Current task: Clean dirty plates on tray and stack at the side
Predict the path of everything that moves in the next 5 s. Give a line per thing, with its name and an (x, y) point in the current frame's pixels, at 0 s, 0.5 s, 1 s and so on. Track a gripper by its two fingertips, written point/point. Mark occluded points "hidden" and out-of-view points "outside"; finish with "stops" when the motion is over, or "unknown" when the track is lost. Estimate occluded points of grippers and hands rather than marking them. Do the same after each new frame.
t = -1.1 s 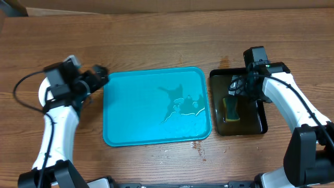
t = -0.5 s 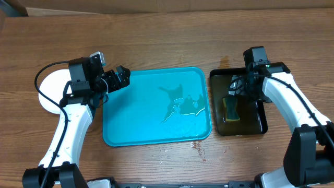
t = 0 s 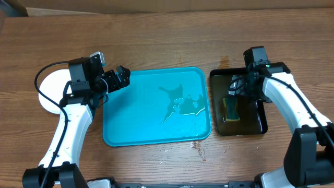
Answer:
robot's left gripper: (109, 79)/(129, 71) (109, 79)/(129, 71) (108, 79)/(129, 71) (108, 79)/(129, 71) (108, 79)/(129, 72) (108, 79)/(129, 71) (108, 79)/(129, 71) (108, 79)/(129, 72) (108, 79)/(129, 71) (108, 79)/(129, 72) (103, 74)/(127, 71)
robot's right gripper: (236, 93)/(262, 97) (245, 79)/(274, 85) (283, 90)/(319, 99) (305, 107)/outside (257, 103)/(288, 97) (242, 107)/(268, 106) (239, 109)/(268, 104) stops

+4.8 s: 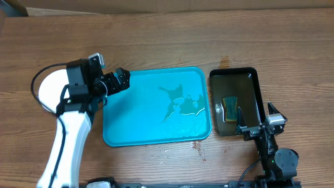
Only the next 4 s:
robot's left gripper: (108, 80)/(129, 73) (88, 86)/(118, 88) (90, 113)/(120, 117) (79, 102)/(112, 108) (91, 105)/(118, 105) (92, 111)/(120, 110) stops

